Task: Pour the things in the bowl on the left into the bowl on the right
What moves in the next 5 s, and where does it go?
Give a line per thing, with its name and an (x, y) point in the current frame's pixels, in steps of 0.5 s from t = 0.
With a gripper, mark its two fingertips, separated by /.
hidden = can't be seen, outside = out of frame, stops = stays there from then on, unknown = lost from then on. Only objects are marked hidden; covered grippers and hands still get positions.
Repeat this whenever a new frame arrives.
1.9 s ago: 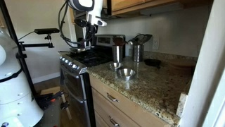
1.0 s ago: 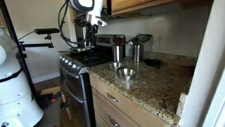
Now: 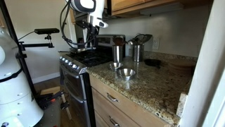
gripper: (94, 52)/(89, 48) (98, 56)/(92, 52) (101, 58)/(95, 55) (103, 58)/(97, 56) (106, 59)/(99, 57) (108, 61)/(101, 59) (111, 62)/(104, 60) (112, 63)/(105, 60) (114, 65)/(107, 62) stops

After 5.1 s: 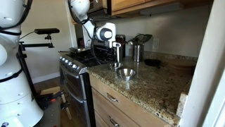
gripper: (114, 66)/(107, 63) (115, 65)/(109, 63) (116, 66)/(109, 63) (115, 67)/(111, 65) (115, 65)/(114, 64) (115, 64)/(114, 64) (115, 65)/(114, 64) (113, 64)/(113, 64) (111, 65)/(111, 65) (112, 66)/(111, 66) (113, 66)/(112, 66)

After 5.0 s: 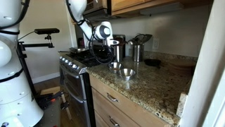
steel bowl with cereal: (116, 67) (116, 67) (116, 66) (116, 66) (117, 65) (117, 65) (118, 64) (119, 63) stops
gripper: (113, 66)/(112, 66) (113, 66)/(113, 66) (114, 65)/(113, 65) (113, 65)/(113, 65) (113, 64)/(113, 64) (115, 63)/(114, 63) (116, 62)/(115, 62) (116, 60)/(115, 60) (116, 60)/(115, 60) stops

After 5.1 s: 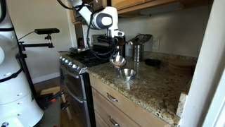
steel bowl with cereal: (118, 62) (116, 61) (115, 60) (116, 60) (118, 61) (120, 62) (122, 62) (124, 61) (124, 61) (121, 60) (119, 59)
gripper: (114, 59)/(114, 59) (113, 58)/(112, 58) (112, 57)/(111, 57) (113, 57)/(112, 56) (114, 58)/(113, 58) (116, 60)/(115, 59) (118, 59)/(118, 59) (120, 58)/(119, 58) (119, 58)/(119, 57) (117, 57)/(116, 57) (115, 56)/(115, 56)

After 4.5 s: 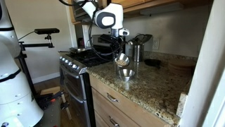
steel bowl with cereal: (122, 60) (119, 59) (116, 58) (115, 58) (115, 59) (116, 60) (118, 60) (120, 60) (121, 60) stops
gripper: (117, 57)/(117, 57) (116, 57)/(115, 56) (112, 54)/(112, 54) (111, 55)/(110, 55) (112, 56)/(111, 56) (113, 57)/(113, 57) (115, 57)/(115, 56) (116, 57)/(115, 57) (117, 57)/(116, 56) stops

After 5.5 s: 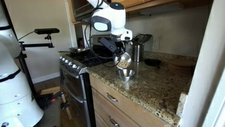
steel bowl with cereal: (123, 60) (122, 60) (120, 58) (119, 57) (119, 58) (119, 59) (119, 59) (121, 59) (122, 60) stops
gripper: (119, 57)/(118, 56) (118, 56)/(117, 55) (116, 54)/(115, 53) (115, 53)/(114, 53) (114, 54)/(113, 54) (114, 55)/(113, 54) (114, 55)/(113, 54) (116, 55)/(115, 54) (118, 55)/(117, 54) stops

